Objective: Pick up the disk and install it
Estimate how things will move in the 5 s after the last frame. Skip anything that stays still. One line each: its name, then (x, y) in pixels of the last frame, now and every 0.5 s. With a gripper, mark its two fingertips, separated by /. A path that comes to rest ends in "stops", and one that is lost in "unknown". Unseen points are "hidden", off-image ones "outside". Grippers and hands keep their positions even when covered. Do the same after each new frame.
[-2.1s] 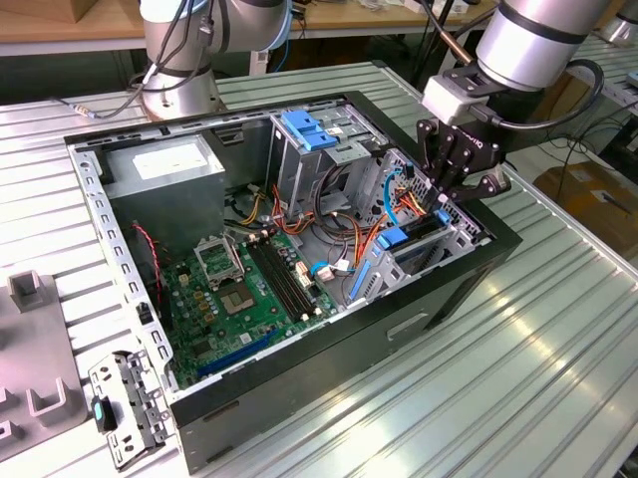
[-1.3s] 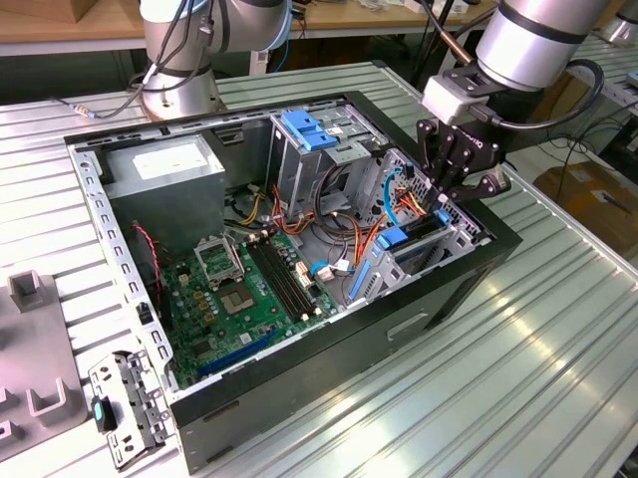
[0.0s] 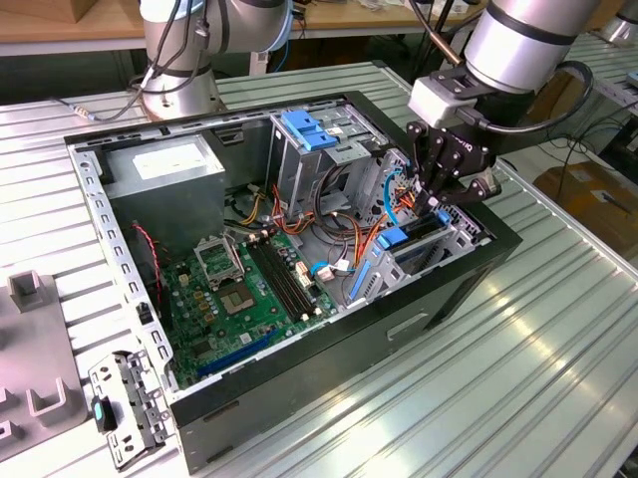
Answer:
gripper: (422, 208)/(423, 209) (424, 206)/(424, 206) (430, 194)/(431, 194) (435, 186)/(435, 186) (435, 185)/(435, 186) (435, 185)/(436, 185) (434, 185)/(435, 186) (432, 184)/(432, 185) (427, 180)/(428, 180) (418, 170)/(418, 170) (411, 162)/(411, 162)

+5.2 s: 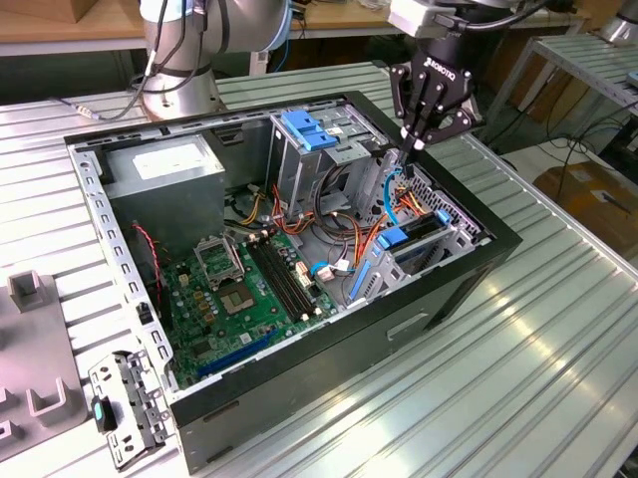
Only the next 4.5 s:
gripper: (407, 158)/(408, 158) (405, 158)/(413, 164) (405, 162)/(413, 167) (405, 167)/(413, 173) (407, 172)/(409, 173) (407, 175)/(408, 176) (404, 177)/(411, 181) (406, 178)/(409, 180) (399, 181)/(402, 184) (395, 185)/(399, 188)

